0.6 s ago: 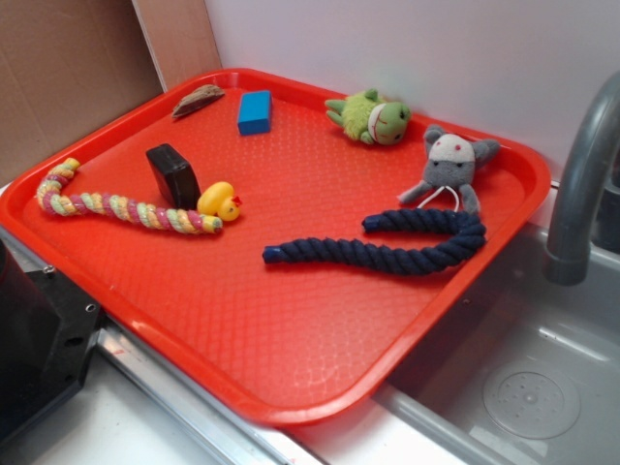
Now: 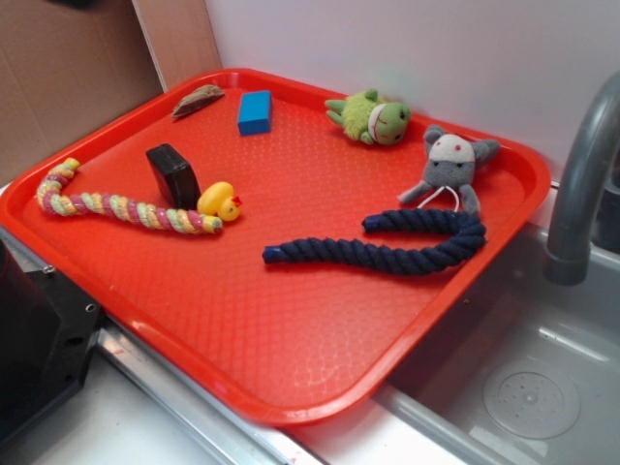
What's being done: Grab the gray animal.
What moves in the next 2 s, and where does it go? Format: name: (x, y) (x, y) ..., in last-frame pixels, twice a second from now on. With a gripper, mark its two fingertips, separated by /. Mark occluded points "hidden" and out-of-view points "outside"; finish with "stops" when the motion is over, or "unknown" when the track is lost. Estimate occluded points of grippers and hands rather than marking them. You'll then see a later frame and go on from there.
gray plush animal: (449, 171) (449, 171) (449, 171) (451, 168) (398, 166)
black robot gripper: outside (258, 82)/(340, 81) (359, 117)/(441, 119) (415, 138)/(484, 146) (377, 141)/(423, 152)

